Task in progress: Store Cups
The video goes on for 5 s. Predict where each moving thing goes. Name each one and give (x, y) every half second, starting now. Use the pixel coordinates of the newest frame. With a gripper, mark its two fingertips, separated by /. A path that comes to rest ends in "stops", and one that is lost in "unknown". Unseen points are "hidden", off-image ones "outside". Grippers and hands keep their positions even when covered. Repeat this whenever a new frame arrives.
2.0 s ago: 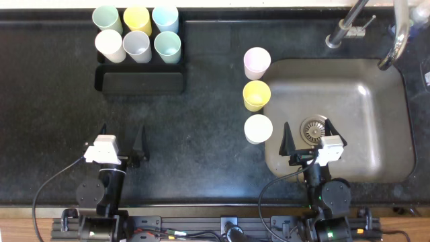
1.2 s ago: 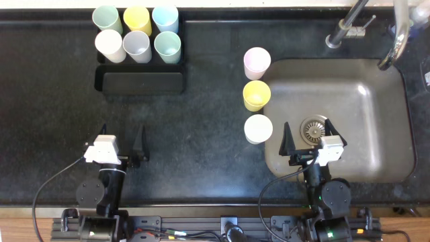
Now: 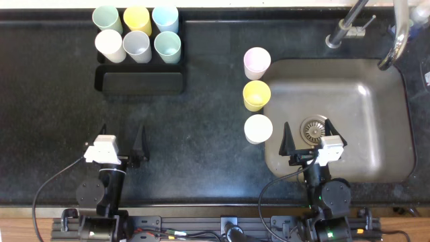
pink cup: (257, 63) (257, 63) (257, 63) (257, 63) (257, 63) (257, 63) (256, 64) (212, 67) (158, 70) (104, 73) (97, 70)
left gripper: (105, 124)/(142, 124) (96, 82)/(139, 84) (114, 57)/(157, 61) (174, 58)/(208, 62) (233, 59)/(259, 63) (241, 60)/(253, 63) (244, 61)/(248, 63) (201, 64)/(204, 66) (146, 68)/(149, 71) (92, 72)/(95, 75) (86, 69)/(88, 72)

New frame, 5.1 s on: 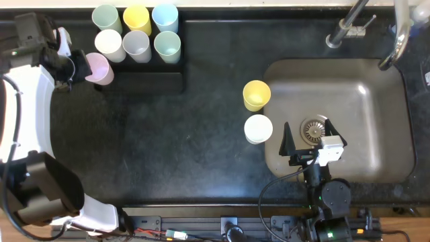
pink cup: (98, 69) (105, 70) (108, 72) (108, 72) (107, 73) (107, 73) (107, 73) (107, 73) (107, 73) (107, 73) hidden
yellow cup: (257, 95) (257, 95) (257, 95) (257, 95) (257, 95) (257, 95) (257, 95) (257, 94) (218, 68) (152, 46) (130, 67)
left gripper: (87, 68)/(89, 71) (93, 69)/(95, 71) (92, 68)/(98, 72) (120, 52)/(131, 58) (158, 47)/(173, 55) (234, 86)/(252, 92) (239, 87)/(257, 94) (247, 90)/(251, 92) (208, 66)/(211, 68) (142, 50)/(145, 52) (122, 70)/(125, 73)

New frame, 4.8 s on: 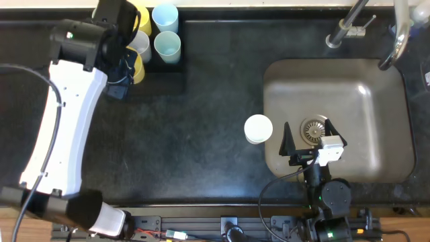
yellow cup: (129, 65) (131, 69) (137, 72) (136, 73) stops
left gripper: (121, 70)/(124, 73) (124, 71)/(126, 74) (130, 73)/(132, 75) (128, 73)/(132, 75) (125, 71)/(131, 75) (120, 68)/(131, 73) (103, 35)/(126, 52) (67, 82)/(104, 85) (64, 115)/(108, 114) (100, 118)/(139, 120) (112, 123)/(149, 126)

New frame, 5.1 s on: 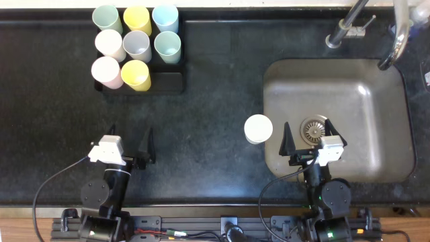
white cup: (258, 129) (258, 129) (258, 129) (258, 129) (258, 129) (258, 129) (258, 129) (258, 129) (258, 128) (257, 127) (241, 115)
right gripper: (286, 122)/(327, 119) (286, 122)/(327, 119) (286, 122)/(327, 119) (286, 122)/(327, 119) (289, 121)/(330, 119) (289, 121)/(330, 119) (288, 114)/(327, 112) (265, 130)/(290, 126) (265, 128)/(282, 125) (265, 126)/(274, 124) (250, 113)/(254, 112)

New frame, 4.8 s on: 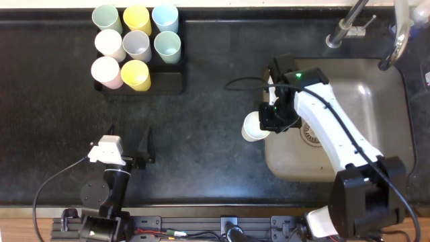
white cup: (257, 126) (211, 91) (175, 67) (169, 71) (170, 73) (172, 77) (174, 75) (172, 73) (167, 73) stops
right gripper: (265, 125)/(269, 124) (221, 89)/(225, 88) (185, 65)/(189, 63) (177, 70)/(181, 68) (178, 71)/(182, 69) (179, 74)/(183, 72) (179, 73)/(186, 70) (177, 73)/(188, 68) (177, 70)/(189, 65) (203, 43)/(220, 37) (245, 58)/(268, 54)

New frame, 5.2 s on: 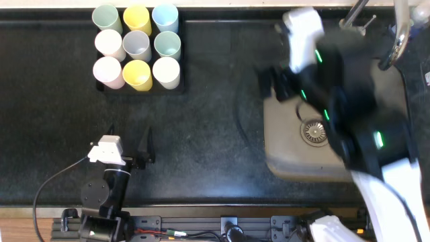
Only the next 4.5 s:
right gripper: (259, 73)/(285, 69) (265, 92)/(296, 86) (271, 111)/(307, 103) (277, 126)/(318, 117) (284, 124)/(325, 118) stops

